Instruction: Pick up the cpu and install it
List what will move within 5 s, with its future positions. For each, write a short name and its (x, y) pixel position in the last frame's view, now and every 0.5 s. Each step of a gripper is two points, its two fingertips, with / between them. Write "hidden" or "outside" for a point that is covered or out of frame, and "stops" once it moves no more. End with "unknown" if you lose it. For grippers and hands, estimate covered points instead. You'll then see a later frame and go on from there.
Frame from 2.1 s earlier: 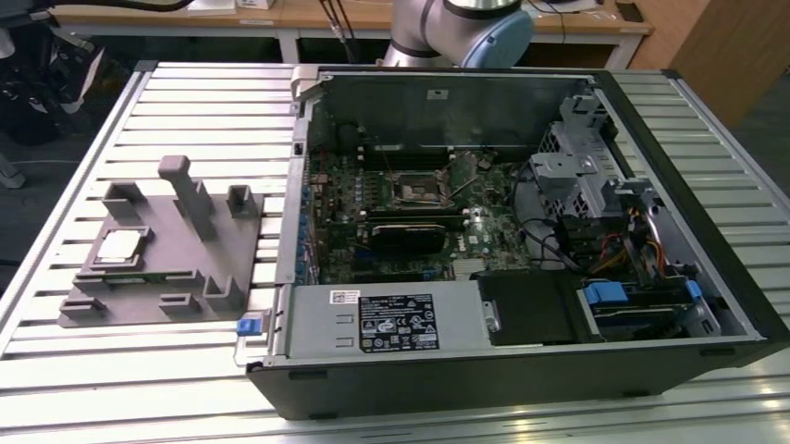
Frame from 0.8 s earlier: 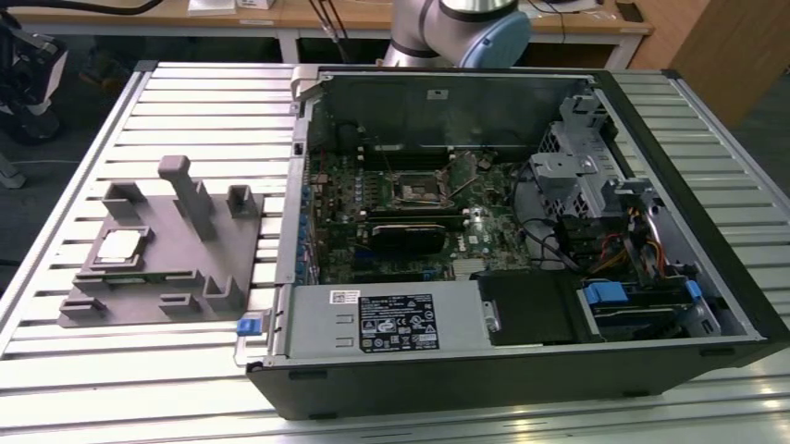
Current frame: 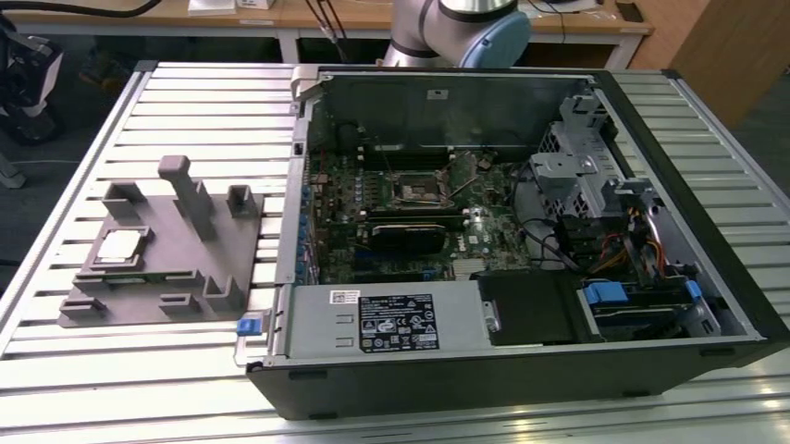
gripper: (52, 140)/(51, 140) (53, 143)/(52, 143) (55, 145)/(54, 145) (56, 147)/(56, 147) (58, 150)/(57, 150) (60, 153)/(59, 153) (62, 156)/(61, 156) (64, 159)/(63, 159) (72, 163)/(56, 163) (81, 169)/(45, 167) (90, 173)/(38, 170)

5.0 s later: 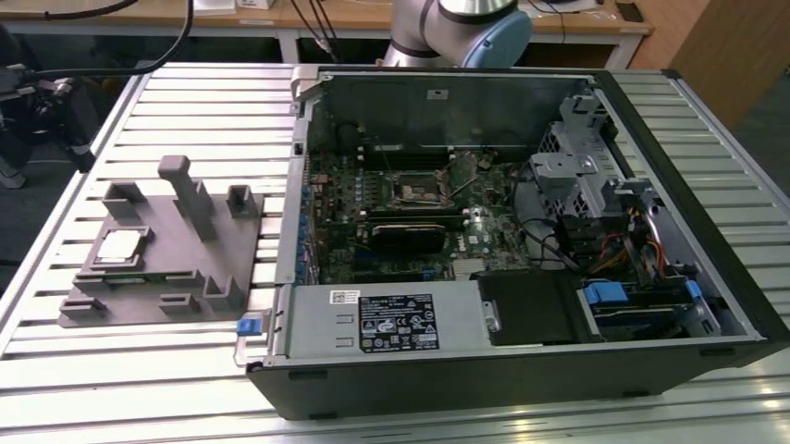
gripper: (90, 173)/(38, 170) (96, 177)/(38, 174) (99, 179)/(40, 179) (103, 184)/(45, 184) (105, 187)/(48, 187) (106, 188)/(49, 188) (107, 190)/(50, 190) (108, 191)/(51, 191) stops

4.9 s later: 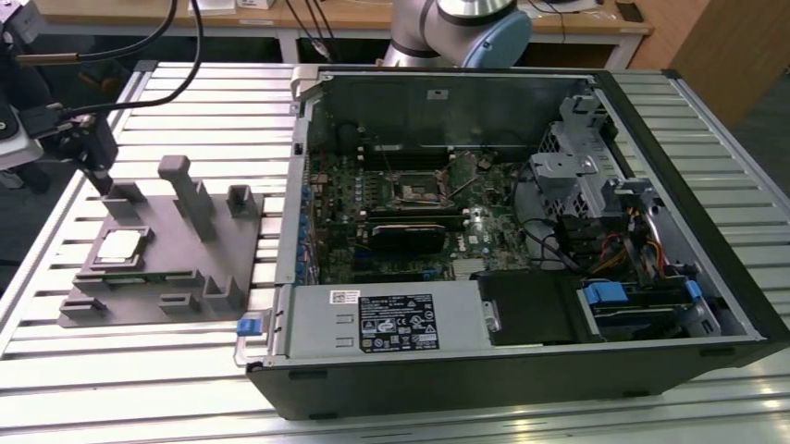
gripper: (111, 194)/(55, 195) (113, 197)/(58, 197) (117, 201)/(62, 202) (118, 205)/(64, 206) (119, 208)/(65, 209) (121, 211)/(68, 212) (123, 214)/(70, 214) (124, 215)/(71, 216) (125, 216)/(73, 217) stops

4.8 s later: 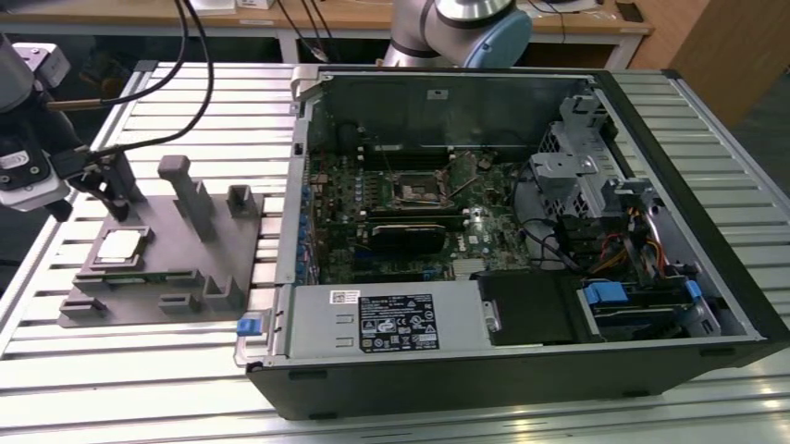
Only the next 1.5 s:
gripper: (128, 220)/(76, 220) (130, 223)/(79, 223) (133, 226)/(82, 227) (136, 231)/(86, 232)

